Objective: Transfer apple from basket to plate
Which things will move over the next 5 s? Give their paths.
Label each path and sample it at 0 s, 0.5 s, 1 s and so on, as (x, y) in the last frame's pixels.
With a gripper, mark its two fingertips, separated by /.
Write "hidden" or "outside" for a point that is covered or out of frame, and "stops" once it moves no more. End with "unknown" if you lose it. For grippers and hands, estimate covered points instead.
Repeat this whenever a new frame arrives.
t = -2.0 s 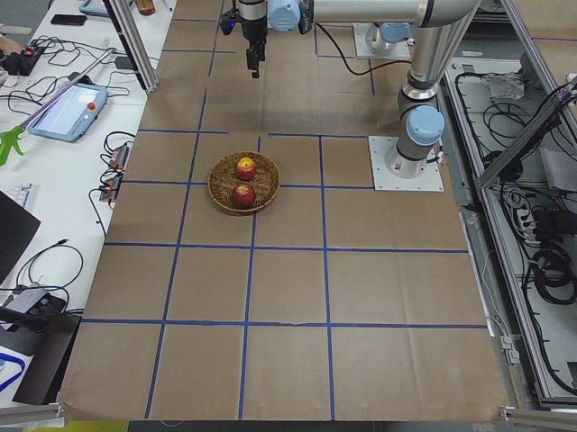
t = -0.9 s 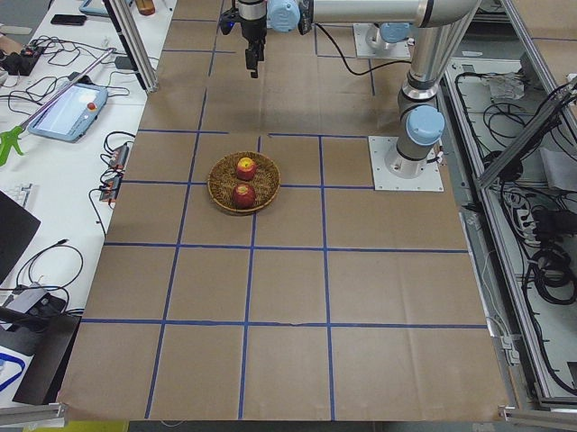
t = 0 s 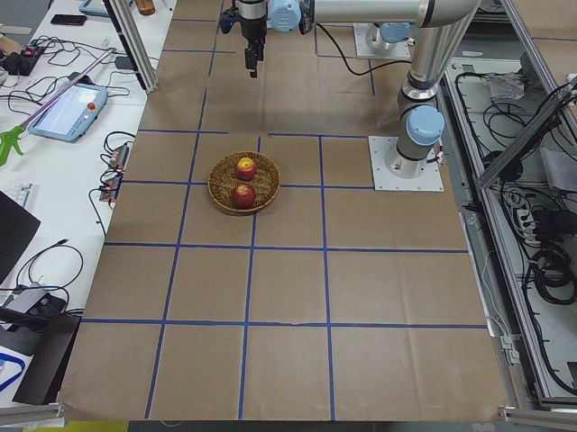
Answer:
red apple with yellow top: (246, 168) (246, 168) (246, 168) (246, 168) (246, 168) (246, 167) (244, 165) (242, 160) (242, 130) (241, 101) (244, 87)
robot's left gripper: (254, 78)/(261, 62) (254, 78)/(261, 62) (251, 93)/(259, 77) (247, 134)/(256, 117) (246, 160)/(254, 142) (244, 173)/(252, 156) (246, 178)/(253, 162) (240, 167)/(246, 157) (235, 130)/(240, 121) (240, 104)/(244, 95) (243, 92)/(246, 84)

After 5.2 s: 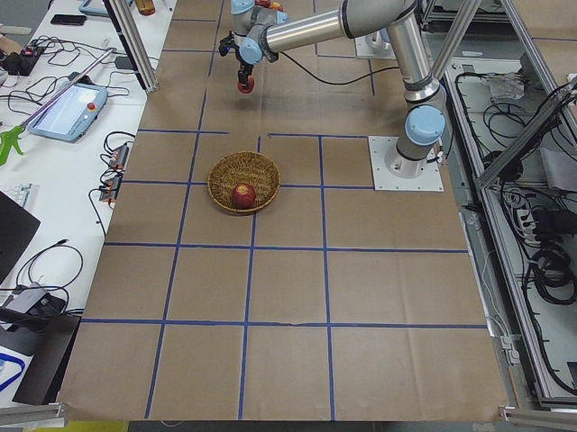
red apple with yellow top: (245, 84) (254, 85) (260, 86) stops
robot's left gripper: (246, 90)/(249, 82) (255, 90)/(258, 83) (261, 93)/(264, 86) (261, 93)/(265, 84) (254, 81)/(258, 68) (248, 77)/(252, 62) (259, 81)/(262, 65) (263, 81)/(266, 64) (266, 77)/(270, 60) stops
robot's right gripper: outside outside outside outside outside outside outside (260, 36)/(261, 24) (255, 73)/(257, 59) (259, 91)/(260, 76) (261, 93)/(262, 80)

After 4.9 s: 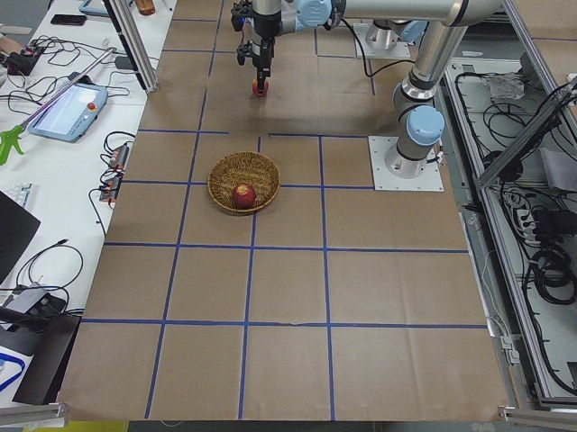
red apple with yellow top: (260, 86) (257, 73) (254, 44) (252, 27) hidden hidden hidden hidden hidden hidden hidden
robot's right gripper: (261, 93)/(263, 80) (259, 88)/(260, 80) (253, 58)/(254, 49) (257, 19)/(257, 11) outside outside (267, 3)/outside (266, 1)/outside outside outside outside

